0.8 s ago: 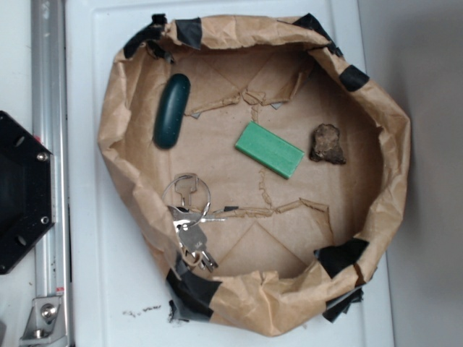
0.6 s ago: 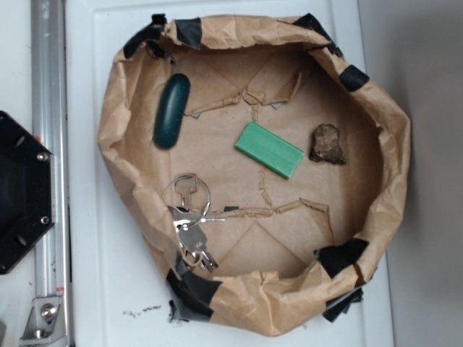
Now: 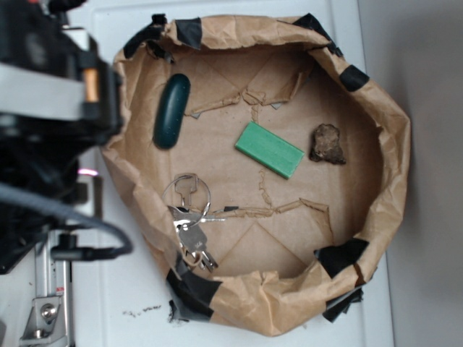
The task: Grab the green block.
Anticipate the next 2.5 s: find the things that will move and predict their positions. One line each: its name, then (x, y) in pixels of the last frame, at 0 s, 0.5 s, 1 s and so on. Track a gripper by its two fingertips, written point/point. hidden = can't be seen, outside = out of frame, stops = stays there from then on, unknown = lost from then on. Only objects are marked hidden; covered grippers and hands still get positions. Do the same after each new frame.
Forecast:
green block: (269, 150) (269, 150) (269, 150) (268, 141) (266, 132) (269, 124)
black robot gripper: (76, 148)/(90, 90) (181, 148)/(202, 93) (250, 160)/(271, 112) (258, 154)/(276, 114) (266, 147)/(281, 116) (268, 142)/(281, 108)

